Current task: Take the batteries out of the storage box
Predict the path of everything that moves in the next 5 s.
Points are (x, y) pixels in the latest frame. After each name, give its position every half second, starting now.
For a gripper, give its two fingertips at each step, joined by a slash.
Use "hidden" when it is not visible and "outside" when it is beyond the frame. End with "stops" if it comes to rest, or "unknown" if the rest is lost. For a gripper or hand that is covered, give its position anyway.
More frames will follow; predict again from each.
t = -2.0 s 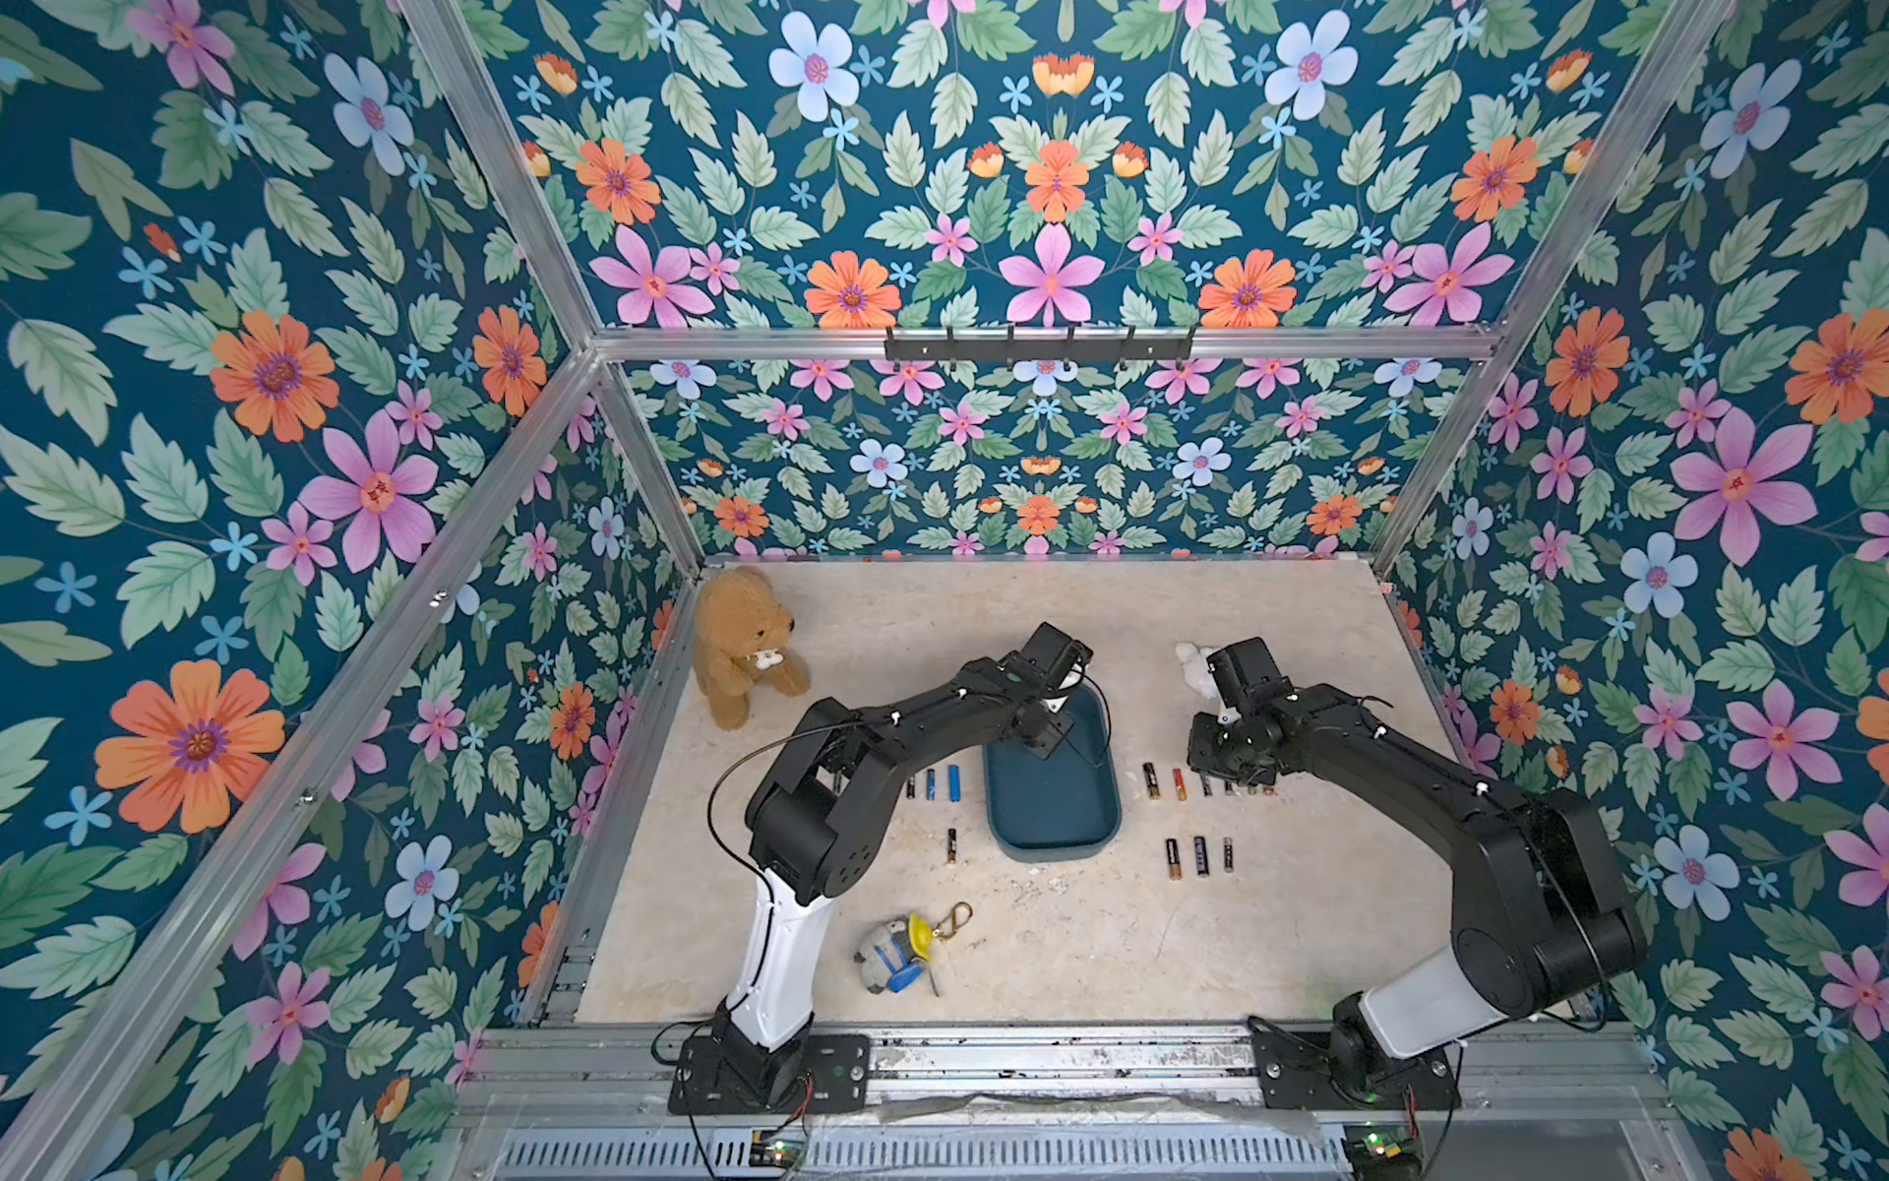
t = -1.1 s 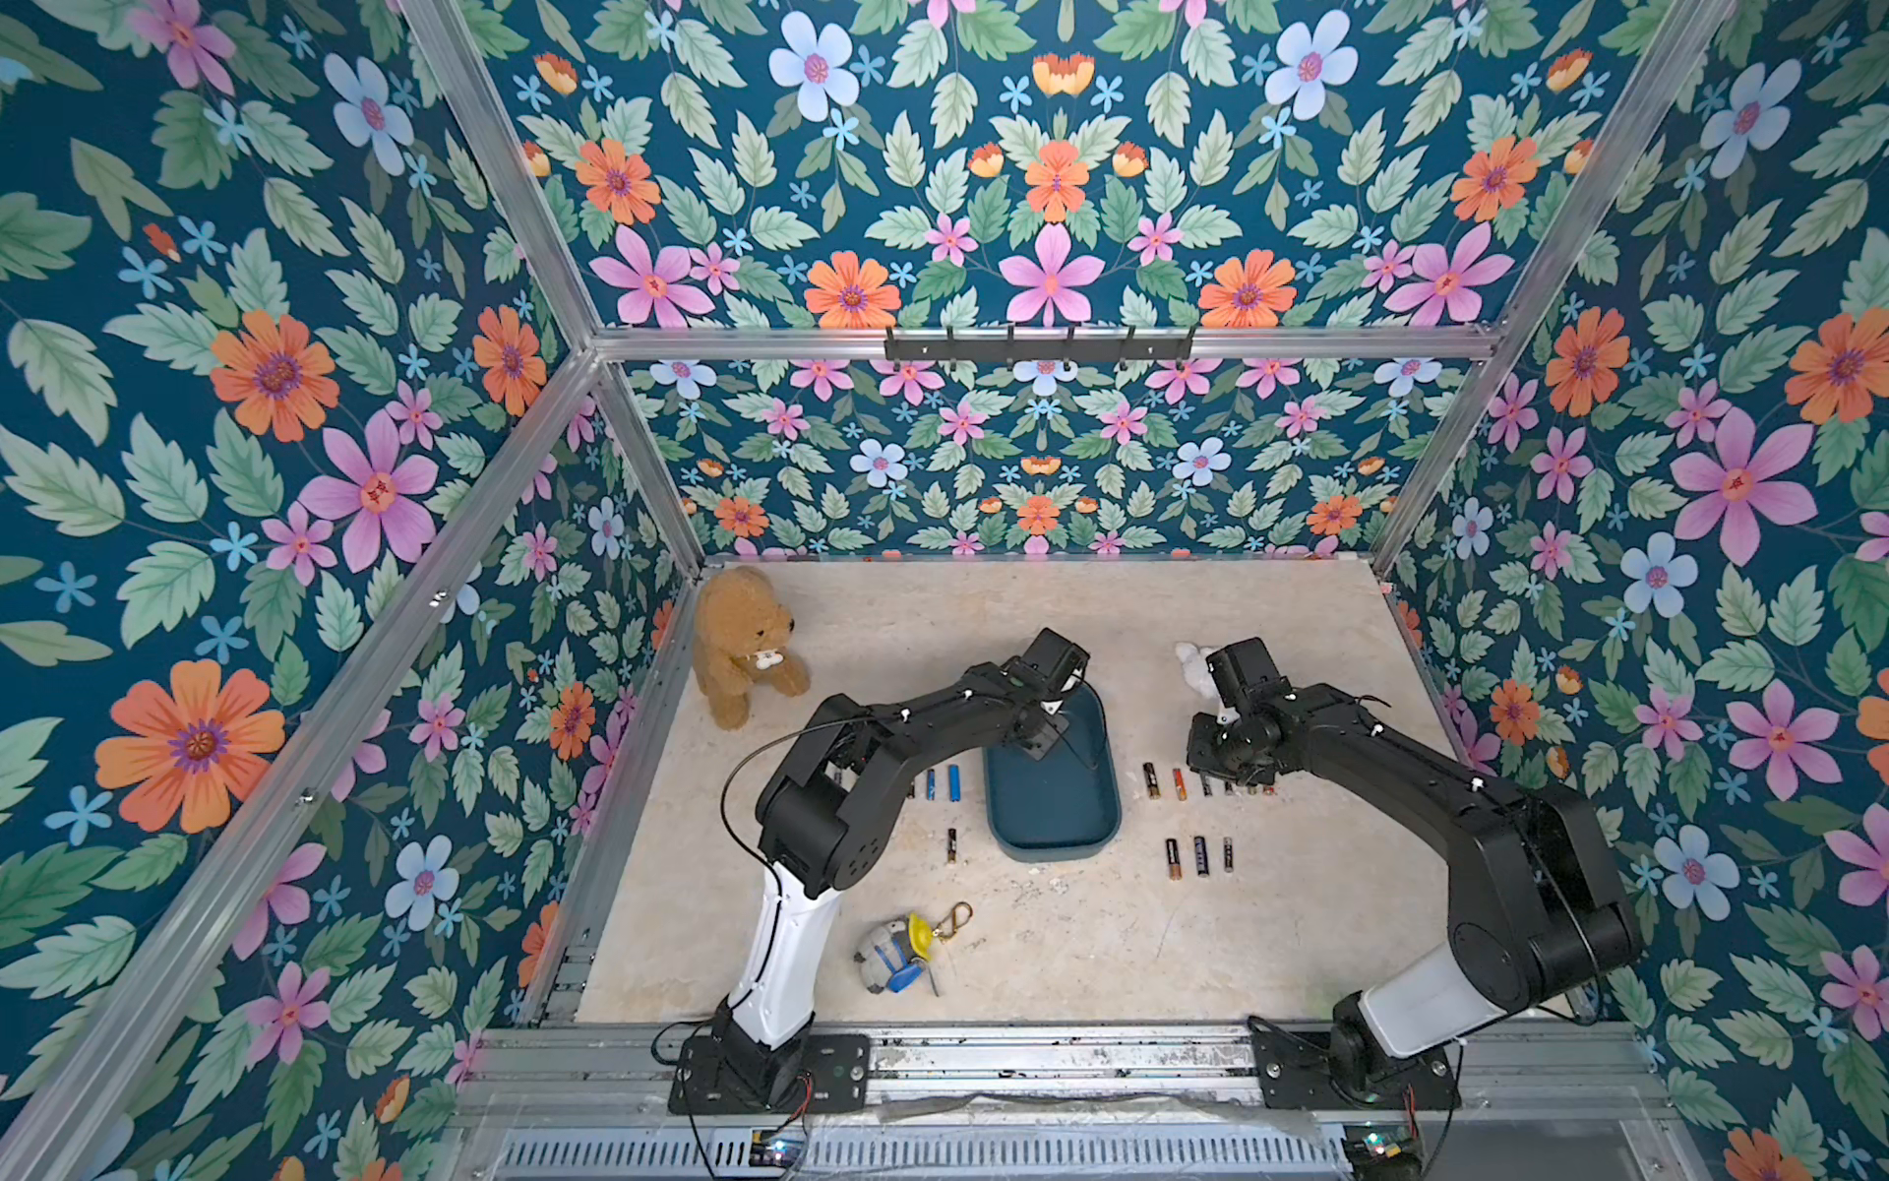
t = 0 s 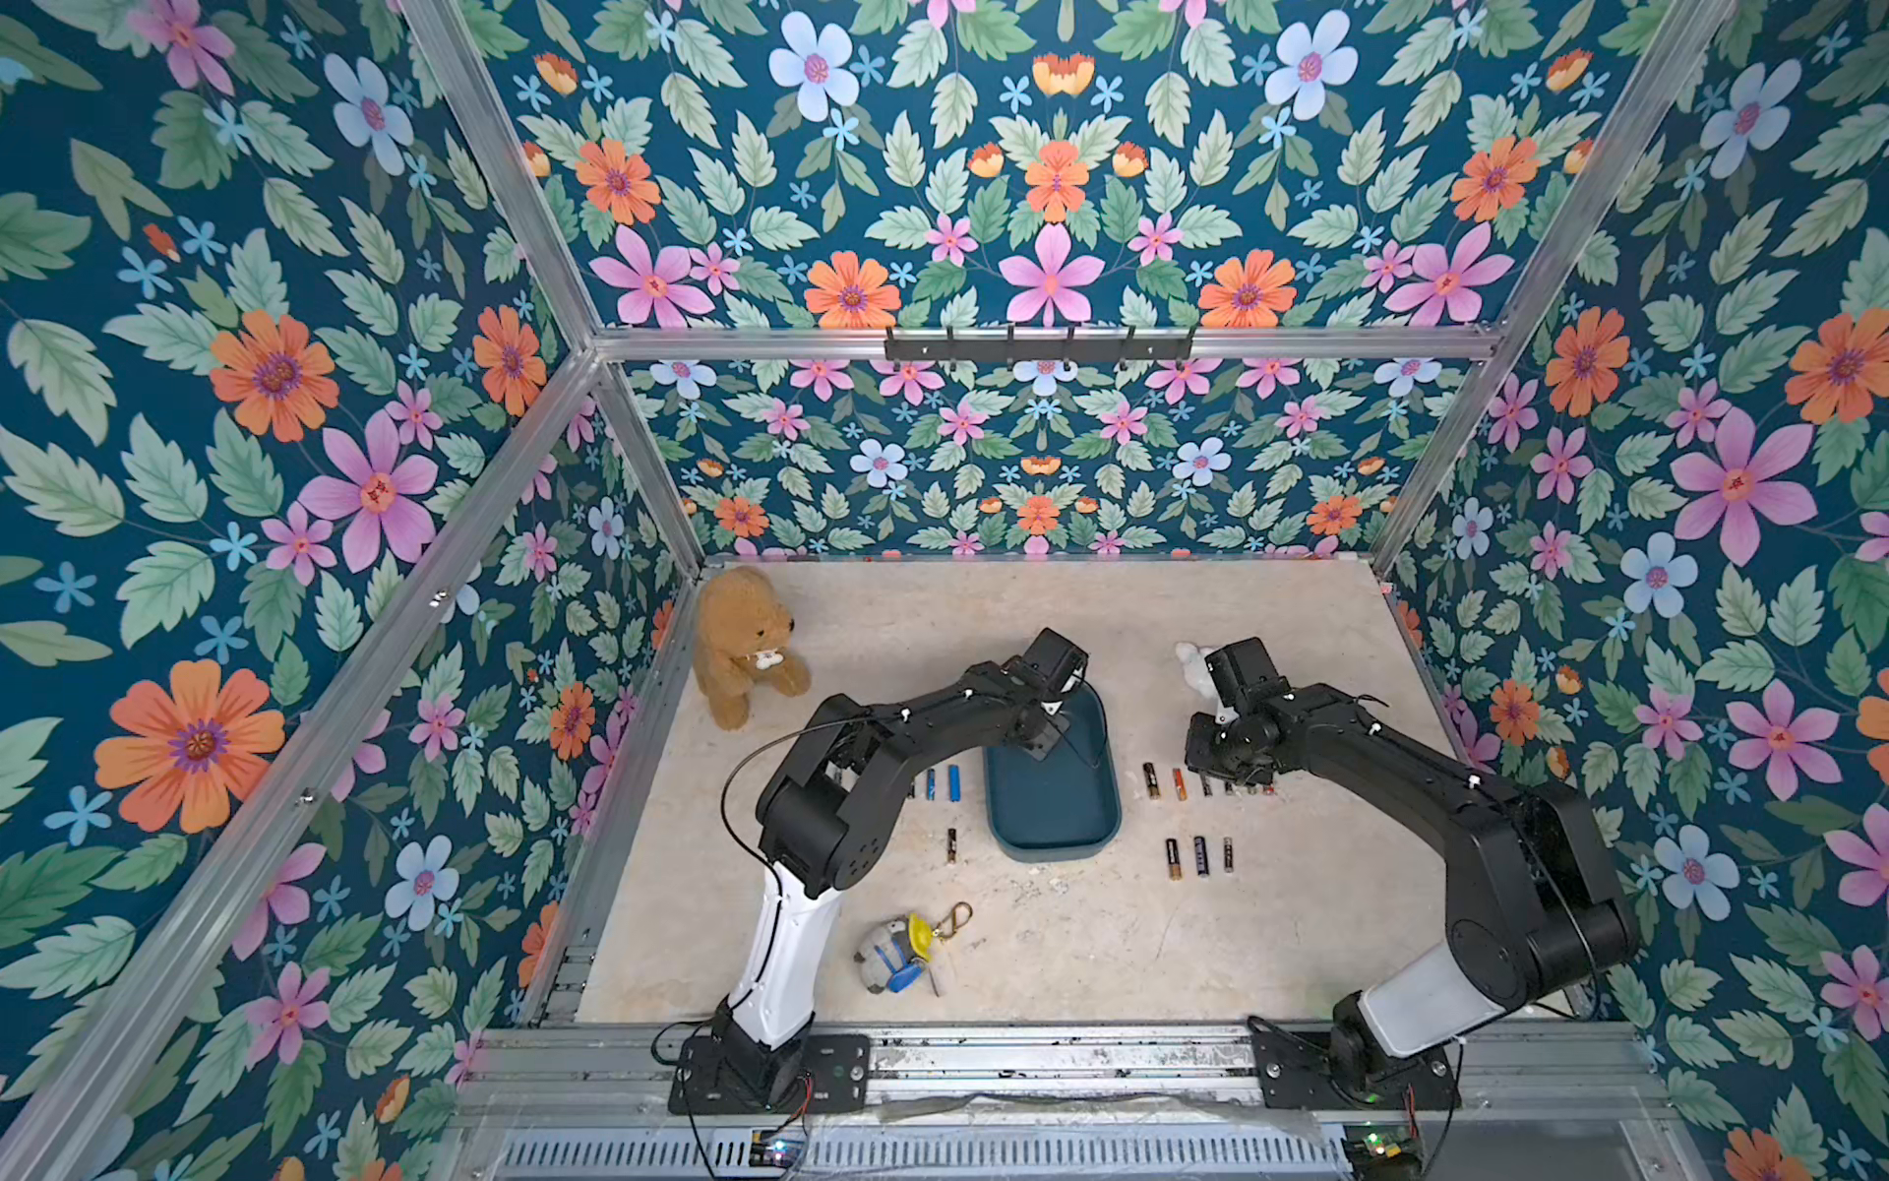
left gripper: (1024, 744)/(1042, 756) (1024, 741)/(1042, 753) (1027, 747)/(1045, 759) (1029, 752)/(1045, 761) (1035, 755)/(1045, 762) (1036, 756)/(1045, 762) (1034, 744)/(1043, 750) (1005, 758)/(1014, 763) (970, 780)/(979, 783) (939, 813)/(947, 816) (926, 843)/(935, 846)

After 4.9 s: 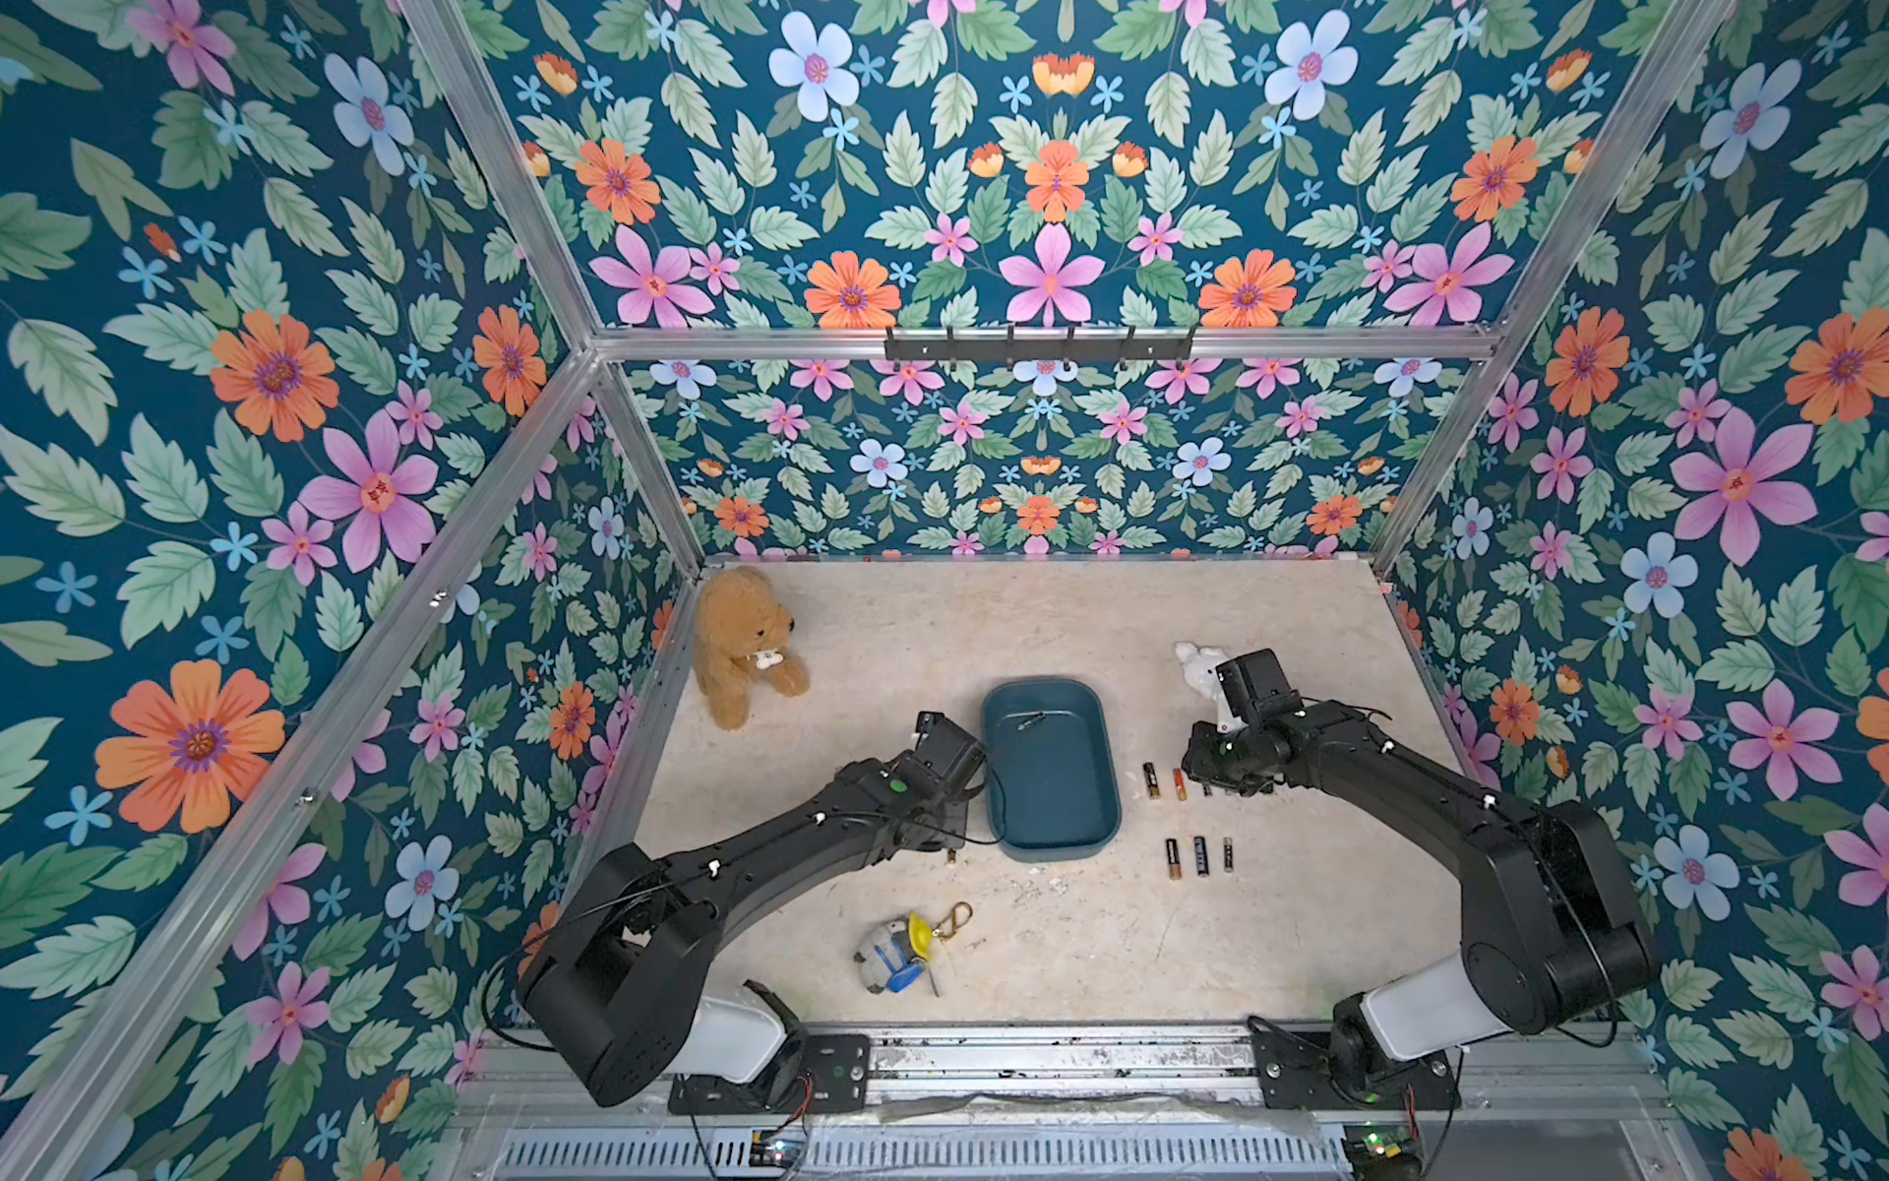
left gripper: (927, 841)/(936, 844) (924, 850)/(933, 853) (924, 850)/(933, 853) (924, 850)/(933, 853) (924, 850)/(933, 853) (922, 850)/(934, 853) (919, 850)/(936, 853) (918, 850)/(936, 853) (923, 833)/(941, 837) (948, 793)/(965, 799) (992, 755)/(1009, 763)

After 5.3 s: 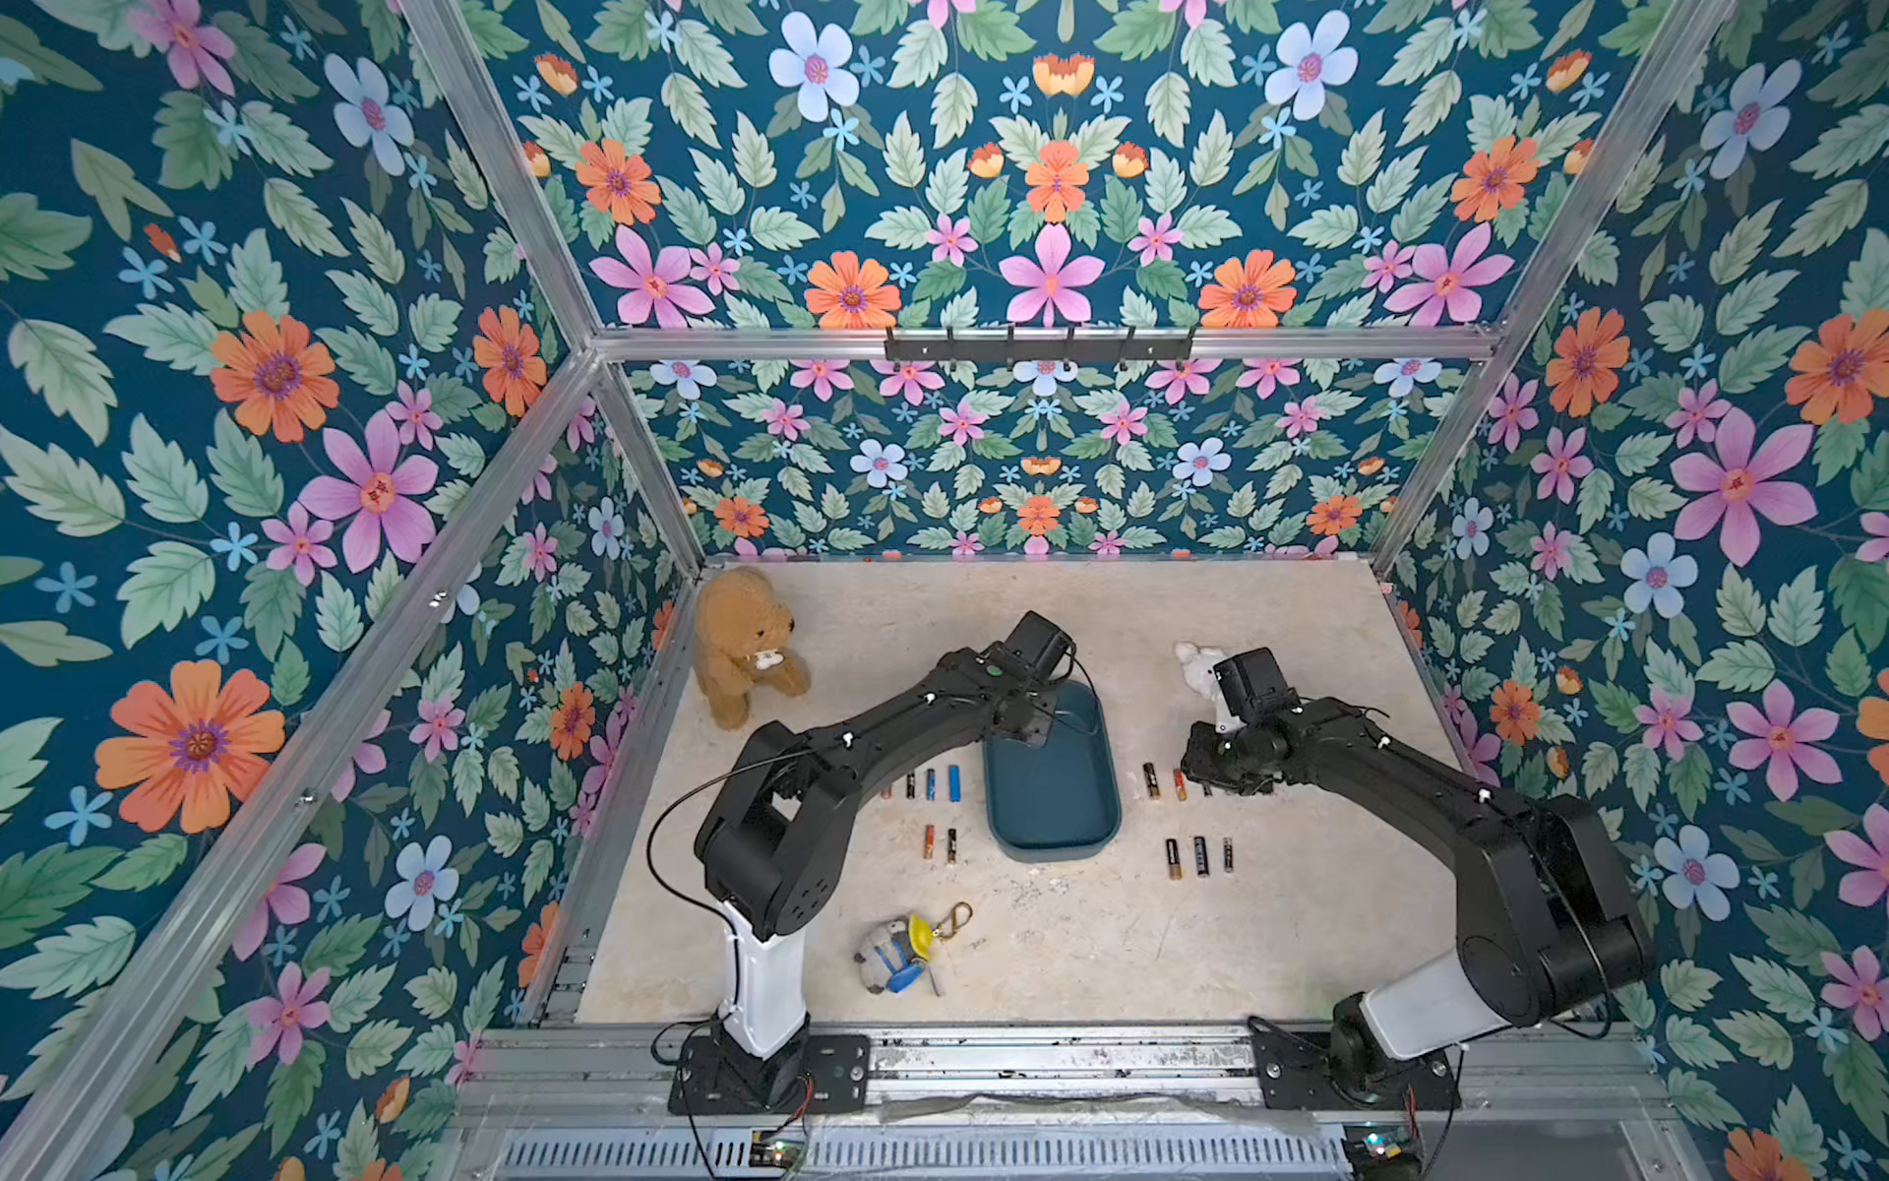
left gripper: (1015, 735)/(1033, 744) (1024, 734)/(1042, 743) (1027, 735)/(1045, 744) (1029, 735)/(1044, 743) (1034, 731)/(1043, 737) (1034, 729)/(1043, 735) (1025, 732)/(1034, 738) (1000, 742)/(1008, 747) (965, 760)/(974, 764) (909, 794)/(918, 797) (891, 838)/(900, 841)

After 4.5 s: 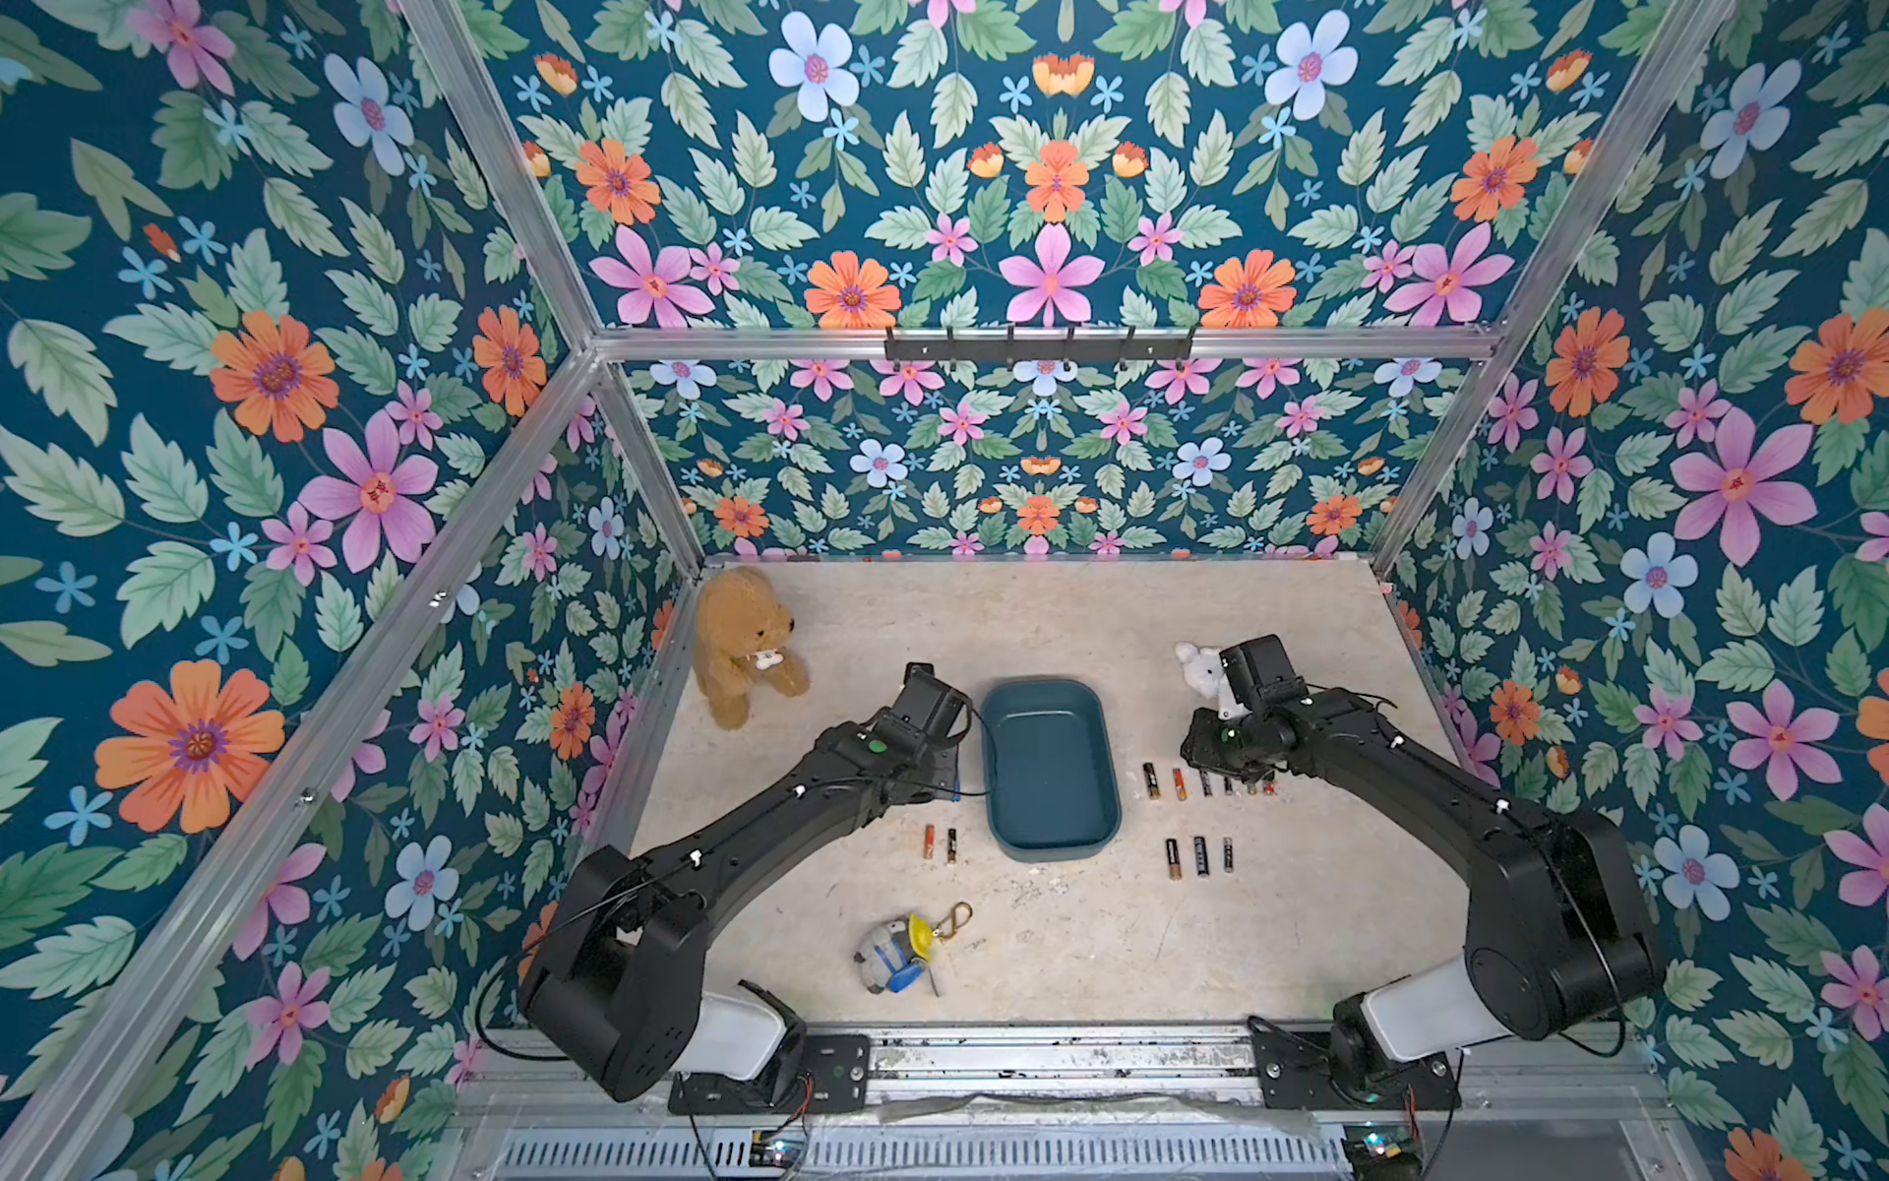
left gripper: (909, 794)/(918, 797) (891, 839)/(900, 841) (895, 847)/(904, 850) (898, 853)/(907, 856) (900, 852)/(909, 855) (899, 851)/(910, 854) (894, 853)/(912, 856) (888, 847)/(905, 852) (817, 799)/(858, 803) (723, 738)/(797, 738) (739, 736)/(844, 734)
right gripper: (1190, 756)/(1225, 771) (1190, 756)/(1225, 771) (1190, 756)/(1225, 771) (1190, 756)/(1225, 771) (1190, 756)/(1225, 771) (1190, 756)/(1225, 771) (1190, 756)/(1225, 771) (1185, 754)/(1221, 768) (1219, 732)/(1265, 746) (1266, 703)/(1328, 717) (1304, 707)/(1372, 730)

